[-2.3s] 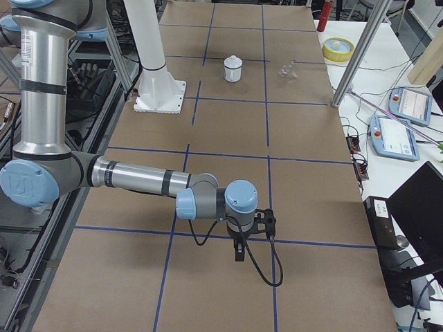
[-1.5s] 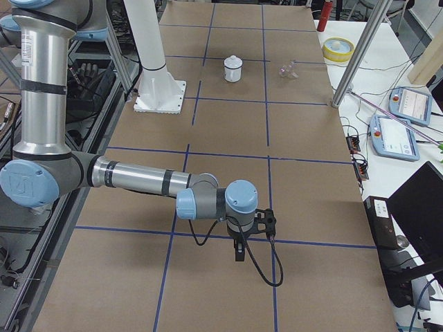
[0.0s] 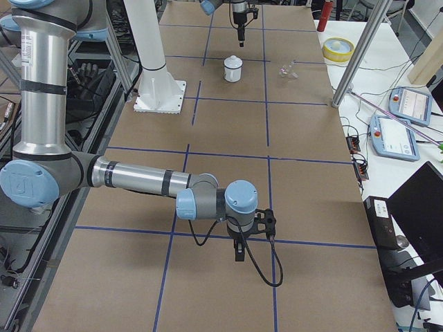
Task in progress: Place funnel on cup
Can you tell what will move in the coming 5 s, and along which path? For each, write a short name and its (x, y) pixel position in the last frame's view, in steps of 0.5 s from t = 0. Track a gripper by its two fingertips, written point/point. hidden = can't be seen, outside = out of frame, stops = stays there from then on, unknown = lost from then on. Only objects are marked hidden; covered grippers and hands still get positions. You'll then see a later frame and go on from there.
white cup lid with knob: (233, 62) (233, 62) (233, 62) (233, 62) (233, 62) (233, 61) (235, 56) (237, 47) (235, 49) (230, 54) (227, 58)
robot's left gripper: (241, 46)/(240, 52) (233, 56)/(233, 63) (233, 56)/(233, 64) (233, 56)/(233, 65) (233, 57)/(233, 65) (233, 58)/(233, 65) (236, 57)/(236, 60) (236, 40)/(235, 43) (234, 46)/(232, 49) (228, 55)/(227, 58) (227, 58)/(226, 60)

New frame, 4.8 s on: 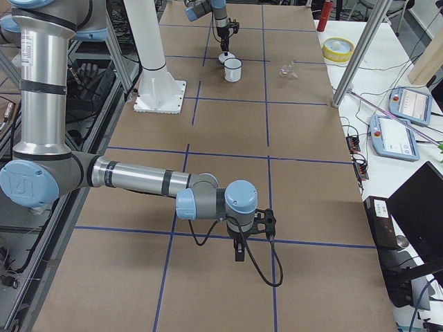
clear funnel: (288, 71) (288, 71) (288, 71) (288, 71) (288, 71) (288, 71) (288, 71) (288, 71) (289, 68) (280, 62) (264, 54)
robot's left gripper: (227, 57)/(226, 59) (228, 58)/(227, 61) (229, 57)/(227, 61) (242, 44)/(241, 49) (257, 51)/(263, 49) (274, 65)/(283, 62) (281, 70)/(291, 68) (289, 69)/(296, 67) (294, 67)/(294, 67) (293, 57)/(293, 57) (273, 43)/(274, 43)

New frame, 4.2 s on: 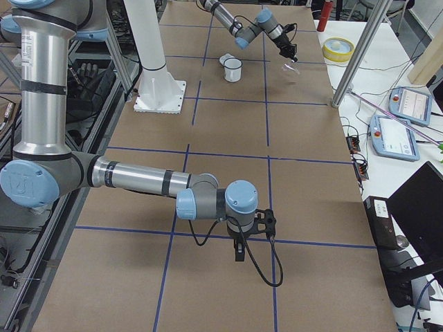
clear funnel: (289, 67) (273, 59) (257, 50) (243, 44) (239, 50) (235, 57) (233, 62) stops
robot's left gripper: (295, 63)/(296, 63) (287, 52)/(288, 52) (262, 43)/(263, 43) (245, 50)/(245, 51) (237, 60)/(237, 61) (234, 68)/(234, 69) (233, 69)/(233, 70) (233, 70)/(233, 72) (233, 66)/(233, 72) (243, 47)/(240, 55) (253, 21)/(247, 27)

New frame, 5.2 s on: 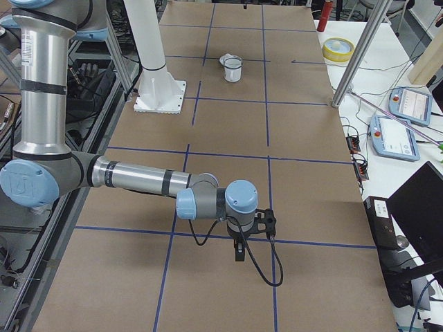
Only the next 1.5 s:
robot's left gripper: (251, 9)/(245, 15) outside/(239, 5) outside/(240, 2) outside/(240, 1)

